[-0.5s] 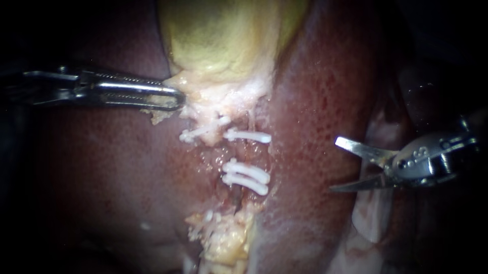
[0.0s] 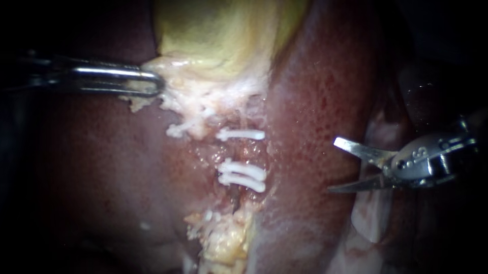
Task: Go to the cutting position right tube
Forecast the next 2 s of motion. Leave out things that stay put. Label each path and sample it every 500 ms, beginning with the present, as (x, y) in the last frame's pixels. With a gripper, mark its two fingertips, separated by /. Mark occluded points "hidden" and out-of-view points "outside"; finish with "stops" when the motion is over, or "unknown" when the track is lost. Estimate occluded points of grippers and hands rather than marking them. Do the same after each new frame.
right gripper: (335, 141)/(328, 190) (305, 154)/(299, 169) (275, 167)/(270, 149) (249, 174)/(246, 139) (226, 172)/(231, 142)

